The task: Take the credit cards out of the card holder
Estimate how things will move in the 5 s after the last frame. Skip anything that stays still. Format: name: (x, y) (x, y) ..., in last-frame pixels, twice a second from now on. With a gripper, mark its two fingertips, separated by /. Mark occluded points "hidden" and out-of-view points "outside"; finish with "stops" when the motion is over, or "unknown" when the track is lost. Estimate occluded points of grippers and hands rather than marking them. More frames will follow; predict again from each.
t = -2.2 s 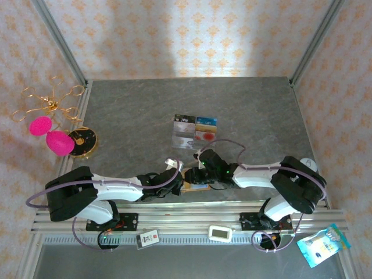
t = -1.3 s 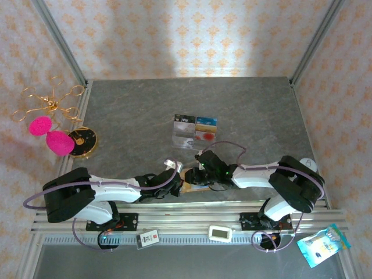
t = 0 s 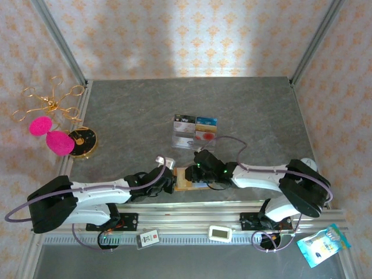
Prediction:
gold credit card: (183, 178) (183, 178) (183, 178) (184, 178) (184, 178) (187, 178) (189, 177) (189, 177) (189, 177) (191, 177) (194, 178)
robot's left gripper: (174, 177)/(175, 178) (173, 177)/(173, 177) (175, 178)/(175, 178) (176, 179)/(177, 179) (177, 179)/(177, 179) (176, 178)/(176, 178) (186, 175)/(186, 175) (184, 177)/(184, 177) stops
robot's right gripper: (187, 174)/(191, 174) (185, 175)/(190, 176) (186, 176)/(190, 176) (185, 177)/(189, 177) (184, 177)/(188, 178) (190, 175)/(195, 175) (193, 172)/(195, 172) (194, 177)/(196, 177) (194, 177)/(194, 177) (195, 177)/(195, 177) (202, 178)/(202, 178)

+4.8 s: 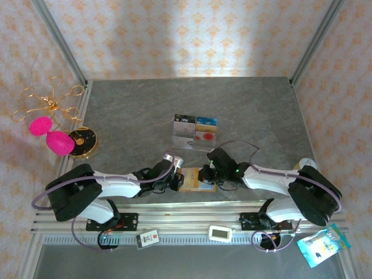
gold credit card: (192, 178) (196, 178) (197, 178) (200, 176) (203, 158) (202, 137) (196, 132) (191, 131) (195, 126) (206, 126) (207, 130)
robot's left gripper: (184, 178)/(184, 178) (190, 177)/(190, 177) (191, 180)/(191, 180) (191, 180)/(191, 180) (187, 151)/(190, 152) (185, 136)/(189, 137) (188, 136)/(189, 137) (186, 135)/(186, 135) (189, 128)/(189, 128) (208, 124)/(208, 124) (203, 128)/(203, 128)
robot's right gripper: (199, 177)/(199, 177) (202, 178)/(202, 178) (200, 178)/(204, 178) (202, 175)/(202, 175) (207, 158)/(207, 158) (205, 135)/(205, 135) (199, 130)/(199, 130) (194, 133)/(194, 133) (214, 132)/(217, 134) (228, 138)/(232, 140) (228, 139)/(233, 141)

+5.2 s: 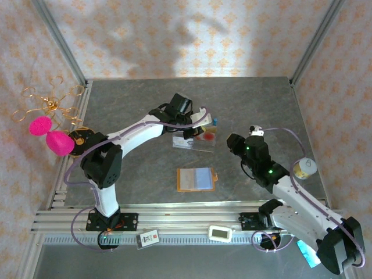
robot's left gripper: (204, 129)/(204, 129) (205, 126)/(205, 126) (204, 127)/(204, 127) (206, 126)/(206, 126) (205, 122)/(206, 126) (200, 115)/(202, 119) (202, 111)/(203, 116) (186, 116)/(199, 129) (162, 123)/(174, 130) (157, 127)/(171, 133) (158, 128)/(171, 133)
robot's right gripper: (231, 136)/(235, 138) (232, 135)/(236, 137) (232, 135)/(236, 137) (231, 135)/(235, 138) (228, 135)/(233, 137) (223, 137)/(228, 139) (215, 136)/(221, 137) (215, 117)/(223, 117) (205, 123)/(210, 119) (203, 130)/(207, 126) (202, 126)/(206, 121)

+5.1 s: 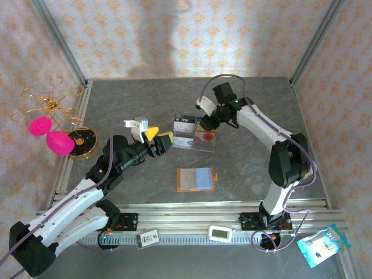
robot's right gripper: (202, 125)/(205, 121) (202, 127)/(205, 123) (202, 128)/(205, 124) (201, 128)/(203, 126) (203, 126)/(203, 126) (204, 125)/(204, 125) (206, 119)/(206, 119) (206, 114)/(206, 114) (204, 118)/(204, 118) (201, 123)/(203, 122) (196, 115)/(202, 111)

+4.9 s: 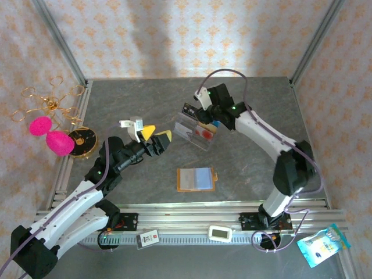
robot's left gripper: (155, 127)/(169, 131) (153, 135)/(167, 136) (153, 143)/(166, 143) (173, 162)/(175, 162) (183, 173)/(184, 173) (200, 181)/(201, 182) (178, 176)/(178, 176) stops
robot's right gripper: (198, 114)/(203, 110) (184, 165)/(190, 162) (184, 181)/(189, 177) (186, 177)/(186, 177) (186, 176)/(192, 173) (201, 165)/(209, 164) (191, 167)/(195, 167) (186, 176)/(190, 176) (188, 177)/(190, 178) (193, 177)/(193, 177) (187, 177)/(189, 177)

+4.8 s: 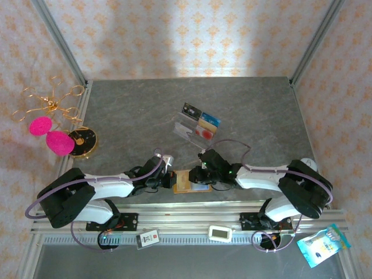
gold credit card: (184, 181) (184, 181) (184, 181) (186, 181) (189, 180) (191, 180) (193, 179) (199, 163) (195, 152) (192, 148) (191, 149)
robot's left gripper: (177, 178)/(177, 178) (177, 178)/(177, 178) (177, 178)/(177, 178) (177, 178)/(177, 178) (176, 177)/(176, 177) (185, 179)/(185, 179) (185, 179)/(185, 179) (184, 158)/(189, 159) (183, 153)/(188, 155) (186, 153)/(186, 154) (187, 154)/(187, 154)
robot's right gripper: (189, 177)/(192, 177) (189, 178)/(190, 178) (189, 178)/(191, 179) (191, 177)/(191, 177) (196, 179)/(196, 179) (194, 178)/(196, 179) (198, 176)/(198, 176) (204, 162)/(204, 162) (200, 147)/(200, 147) (198, 148)/(198, 148) (196, 149)/(196, 149)

